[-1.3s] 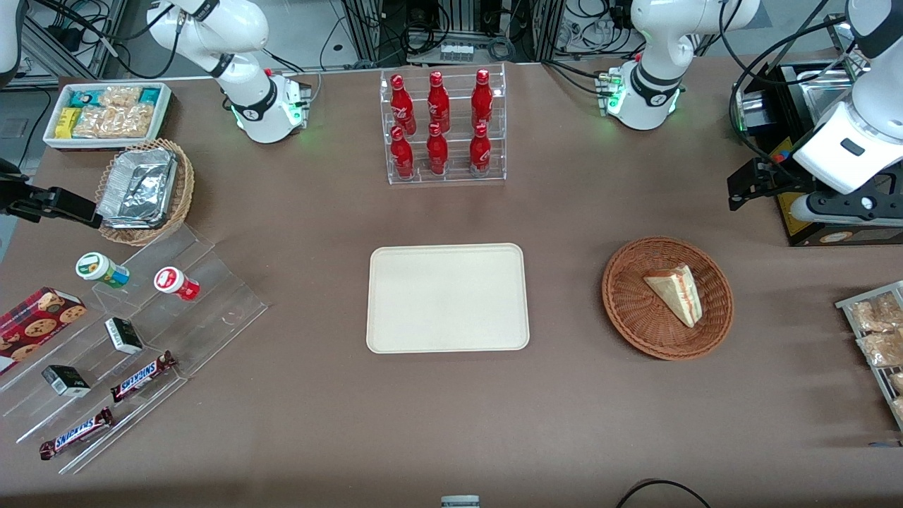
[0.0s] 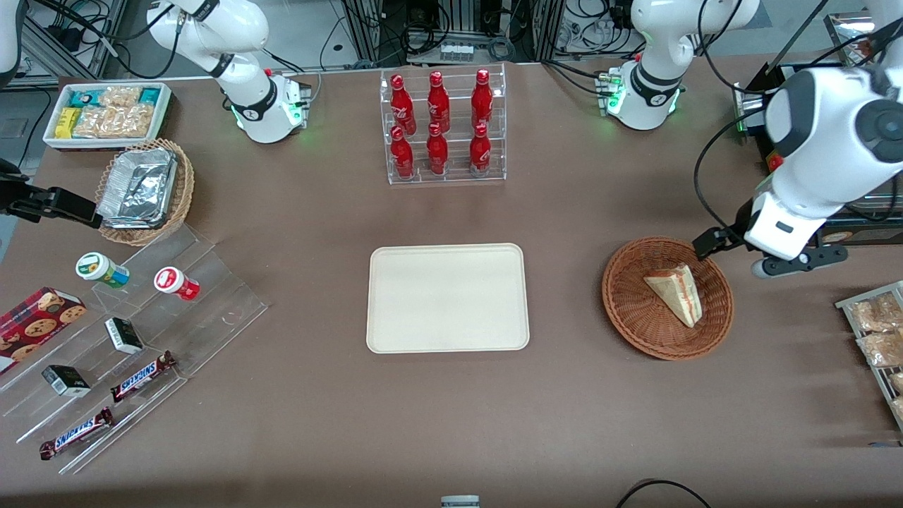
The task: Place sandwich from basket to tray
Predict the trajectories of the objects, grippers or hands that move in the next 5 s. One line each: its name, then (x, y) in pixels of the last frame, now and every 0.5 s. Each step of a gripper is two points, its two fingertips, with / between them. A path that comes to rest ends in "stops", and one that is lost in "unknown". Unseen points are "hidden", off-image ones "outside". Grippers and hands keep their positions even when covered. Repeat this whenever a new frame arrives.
triangular sandwich: (676, 294) (676, 294) (676, 294) (677, 295) (678, 298) (651, 300) (609, 302) (544, 306) (473, 311) (461, 317) (455, 314)
gripper: (700, 257)/(745, 247) (684, 276)/(719, 257) (667, 285)/(699, 265) (658, 291)/(686, 272) (669, 286)/(679, 279) (672, 287)/(678, 283) (610, 276)/(618, 274) (522, 275)/(530, 275) (471, 290)/(479, 289) (460, 300)/(467, 300) (450, 294)/(457, 294)

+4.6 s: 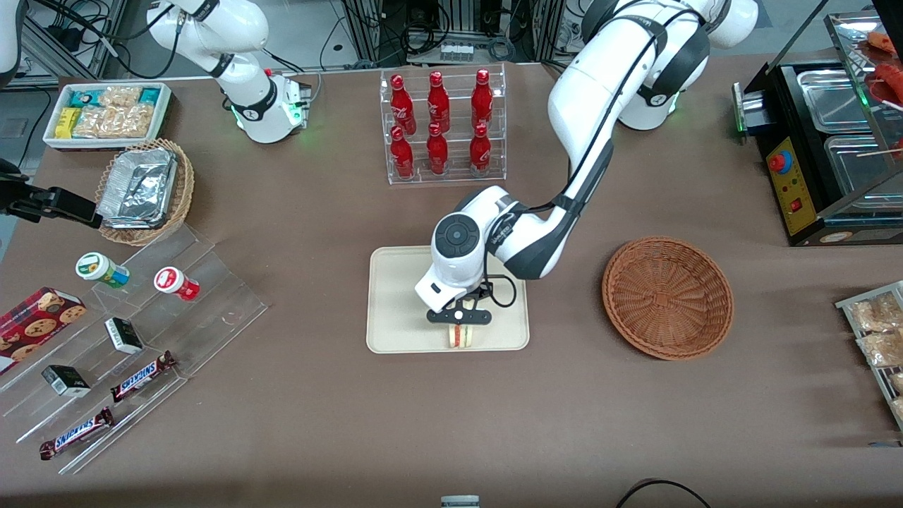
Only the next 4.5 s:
gripper: (459, 300)/(466, 300) (449, 294)/(456, 294) (446, 292)/(460, 292) (431, 286)/(468, 289) (429, 290)/(467, 293) (462, 318)/(505, 316) (554, 352)/(600, 342) (654, 334)/(704, 325) (724, 256)/(782, 250) (754, 179)/(816, 175)

